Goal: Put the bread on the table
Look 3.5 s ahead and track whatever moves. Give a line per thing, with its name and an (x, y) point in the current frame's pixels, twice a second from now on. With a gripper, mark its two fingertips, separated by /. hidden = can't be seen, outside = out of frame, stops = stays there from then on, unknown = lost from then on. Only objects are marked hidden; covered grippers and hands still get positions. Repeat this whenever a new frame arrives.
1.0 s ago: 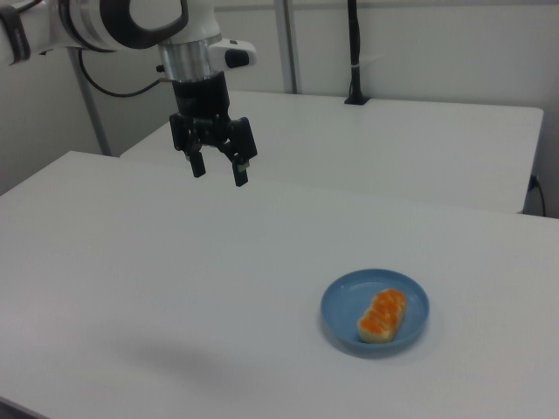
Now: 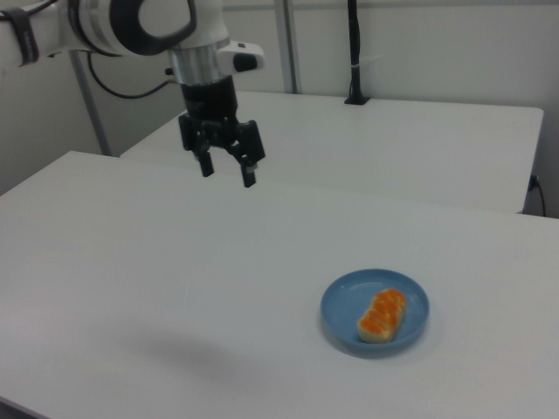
orange-topped bread loaf: (382, 316) (382, 316) (381, 315) (380, 315) (335, 287) (222, 217) (171, 230) (137, 238)
gripper: (250, 185)/(212, 176) (362, 254)/(324, 239) (406, 307)/(367, 291) (403, 327)/(366, 313) (383, 296)/(369, 291) (230, 226)/(219, 222) (140, 227)/(129, 224) (147, 245)/(127, 242)

